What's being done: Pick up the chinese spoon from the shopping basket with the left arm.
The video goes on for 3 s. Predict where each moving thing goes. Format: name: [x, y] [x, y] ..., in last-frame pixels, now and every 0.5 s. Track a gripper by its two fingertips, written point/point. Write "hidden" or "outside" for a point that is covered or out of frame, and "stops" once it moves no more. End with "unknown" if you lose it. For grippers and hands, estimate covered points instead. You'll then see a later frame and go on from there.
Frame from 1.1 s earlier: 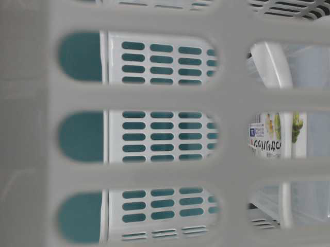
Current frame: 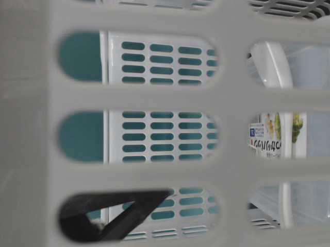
white chinese spoon: [282, 116] [282, 116] [283, 116] [257, 115] [195, 109] [150, 105] [134, 104]
black robot gripper: [173, 192]/[168, 188] [240, 192]/[228, 185] [302, 185]/[275, 169] [267, 176]/[262, 166] [204, 168]/[201, 158] [161, 159]/[159, 148] [145, 158]/[145, 148]

